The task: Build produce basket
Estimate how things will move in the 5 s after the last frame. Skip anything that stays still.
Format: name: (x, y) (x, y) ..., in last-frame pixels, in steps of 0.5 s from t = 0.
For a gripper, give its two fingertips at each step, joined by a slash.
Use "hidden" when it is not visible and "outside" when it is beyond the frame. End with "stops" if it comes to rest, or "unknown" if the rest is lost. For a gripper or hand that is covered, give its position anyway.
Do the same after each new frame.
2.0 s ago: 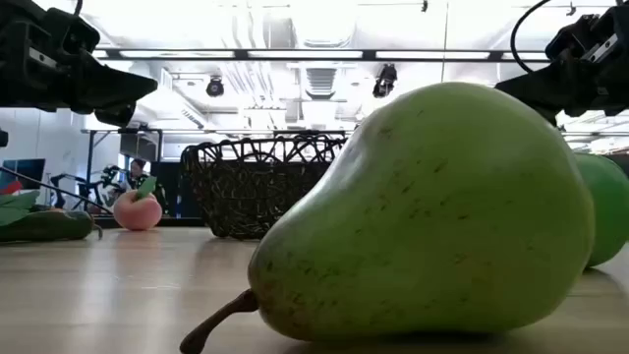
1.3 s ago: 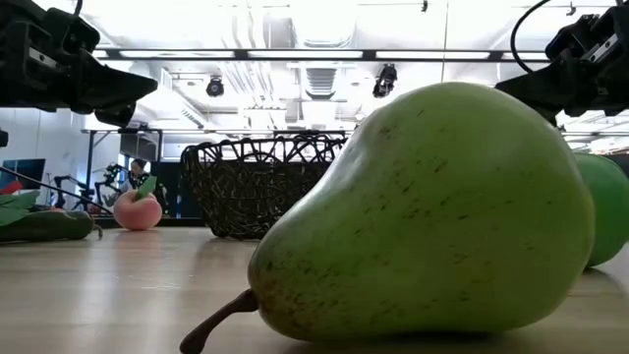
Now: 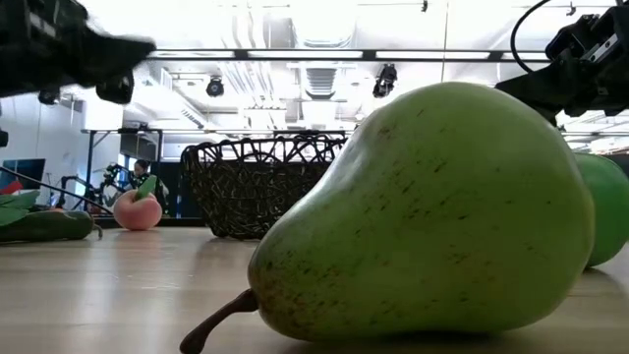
black wire basket: (275, 186) (275, 186) (275, 186) (275, 186) (275, 186) (314, 119) (375, 100) (417, 114) hidden hidden hidden
robot's left gripper: (160, 55)/(160, 55) (203, 46)/(203, 46) (270, 80)/(267, 75) (239, 148)/(225, 145) (234, 173)/(226, 173) (285, 100)/(284, 100) (357, 60)/(356, 60) (401, 121)/(401, 121) (417, 158)/(417, 159) (425, 176)/(424, 177) (437, 174)/(436, 176)

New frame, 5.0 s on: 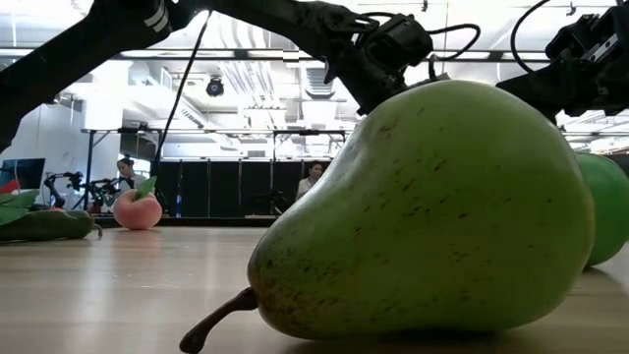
robot's left gripper: (437, 174)/(436, 176) (445, 156)/(438, 167) (414, 105)/(406, 114) (346, 73)/(348, 69) (269, 90)/(273, 79) (261, 97)/(264, 84) (264, 117)/(267, 106) (286, 123)/(278, 106) (294, 127)/(285, 111) stops
robot's right gripper: (497, 119)/(497, 120) (497, 119)/(497, 120) (496, 120)/(496, 120) (496, 118)/(496, 118) (515, 25)/(515, 25) outside (507, 35)/(507, 35) outside outside outside (611, 82)/(611, 83)

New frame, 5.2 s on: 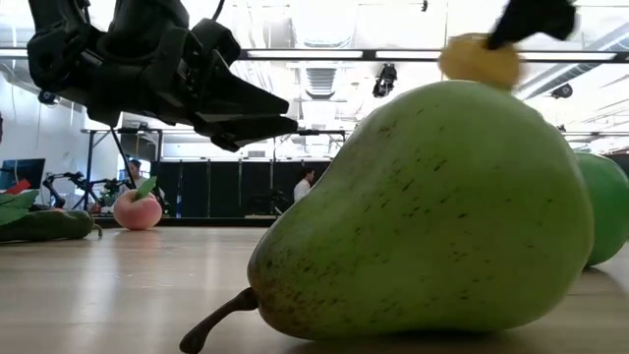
orange carrot with green leaves: (8, 208) (8, 208) (8, 208) (8, 208) (8, 208) (8, 208) (8, 208) (8, 208) (8, 208) (7, 208) (78, 156)
robot's left gripper: (295, 125)/(286, 108) (301, 118)/(294, 100) (304, 113)/(299, 95) (305, 113)/(299, 95) (306, 111)/(301, 92) (306, 111)/(301, 92) (301, 122)/(295, 105) (163, 166)/(170, 148) outside outside outside
robot's right gripper: (484, 65)/(484, 65) (441, 154)/(441, 155) (471, 191)/(471, 191) (459, 200)/(454, 198) (458, 191)/(450, 187) (433, 141)/(433, 140) (412, 77)/(412, 77) (400, 103)/(400, 103) (375, 121)/(375, 121) (372, 122)/(372, 122) (410, 116)/(410, 116)

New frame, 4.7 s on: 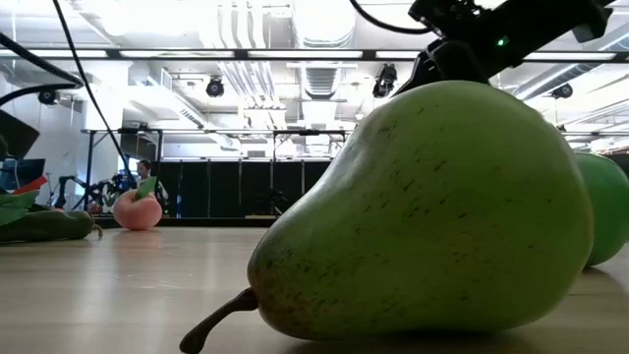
orange carrot with green leaves: (6, 208) (114, 131) (301, 60) (417, 80) hidden hidden hidden hidden hidden hidden hidden
robot's left gripper: outside (22, 159)/(30, 147) (353, 19)/(352, 4) (439, 88)/(445, 81) (427, 146)/(438, 140) (418, 159)/(429, 153) (417, 163)/(428, 158) (411, 167)/(429, 159) (413, 141)/(431, 134) (400, 91)/(413, 90) (315, 135)/(324, 126)
robot's right gripper: (374, 120)/(374, 120) (442, 117)/(441, 117) (497, 70)/(496, 70) (506, 41)/(505, 42) (509, 38)/(509, 38) (509, 45)/(509, 45) (508, 51)/(508, 51) (507, 57)/(507, 57) (508, 59)/(508, 59) (511, 90)/(511, 91) (521, 119)/(520, 119)

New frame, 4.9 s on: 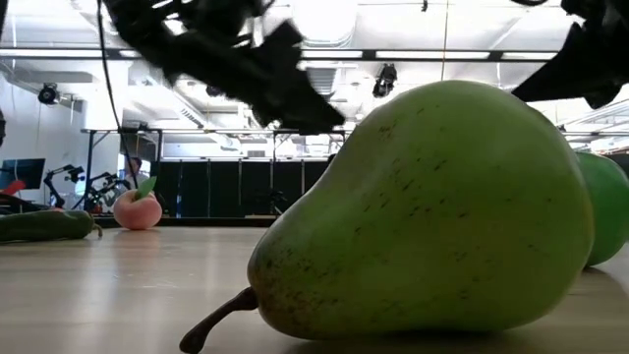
green apple: (579, 209) (579, 209) (579, 209) (580, 210) (581, 210) (576, 209) (545, 178) hidden hidden hidden hidden
robot's left gripper: (329, 128)/(339, 122) (300, 146)/(311, 135) (303, 142)/(314, 130) (302, 143)/(313, 131) (302, 143)/(313, 131) (302, 143)/(313, 131) (302, 143)/(313, 131) (302, 143)/(313, 131) (310, 124)/(312, 109) (305, 121)/(300, 97) (331, 147)/(331, 124)
robot's right gripper: (515, 114)/(515, 114) (556, 84)/(541, 96) (531, 158)/(516, 160) (521, 173)/(521, 173) (529, 99)/(529, 99) (539, 173)/(532, 173) (527, 157)/(527, 157) (504, 88)/(504, 88) (568, 173)/(550, 177) (563, 283)/(502, 256) (471, 270)/(439, 252)

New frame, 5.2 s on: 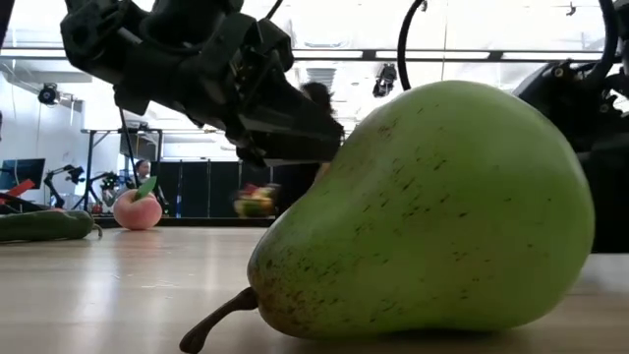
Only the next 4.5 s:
yellow lemon: hidden (294, 220) (278, 215) (292, 209) (273, 215) (279, 215) (290, 214) (298, 213) (290, 215) (282, 216)
robot's left gripper: (336, 154)/(337, 132) (336, 161)/(336, 140) (330, 193)/(325, 177) (358, 197)/(359, 185) (313, 169)/(315, 161) (306, 175)/(309, 170) (309, 171)/(313, 166) stops
robot's right gripper: (459, 260)/(430, 244) (433, 245)/(416, 232) (418, 227)/(403, 221) (389, 239)/(379, 226) (395, 183)/(388, 182) (444, 128)/(447, 126) (418, 195)/(422, 191) (415, 205)/(420, 199) (420, 198)/(428, 192) (413, 202)/(420, 197)

